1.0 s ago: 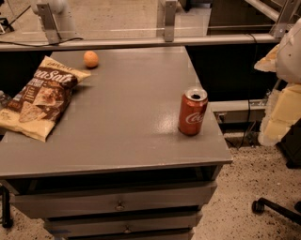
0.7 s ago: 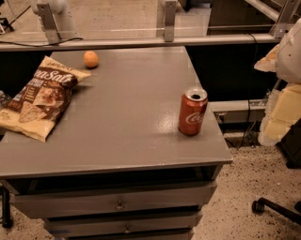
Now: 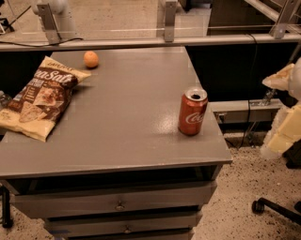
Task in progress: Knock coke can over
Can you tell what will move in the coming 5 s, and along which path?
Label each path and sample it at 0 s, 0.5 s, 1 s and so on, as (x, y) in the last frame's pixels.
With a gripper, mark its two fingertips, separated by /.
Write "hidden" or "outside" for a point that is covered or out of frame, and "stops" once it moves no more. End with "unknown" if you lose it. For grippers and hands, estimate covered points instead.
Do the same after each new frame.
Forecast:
red coke can: (193, 112) (193, 112) (193, 112) (193, 112) (193, 112) (189, 112) (181, 113) (175, 111) (167, 106) (144, 105) (135, 104)
robot gripper: (265, 156)/(263, 82) (263, 155)/(274, 92) (247, 141)/(268, 88) (222, 126)/(248, 81) (193, 119)/(222, 79) (172, 131)/(200, 92) (159, 130)/(188, 91) (147, 120)/(178, 84) (133, 109)/(165, 74) (118, 99)/(152, 66) (119, 102)/(151, 67)

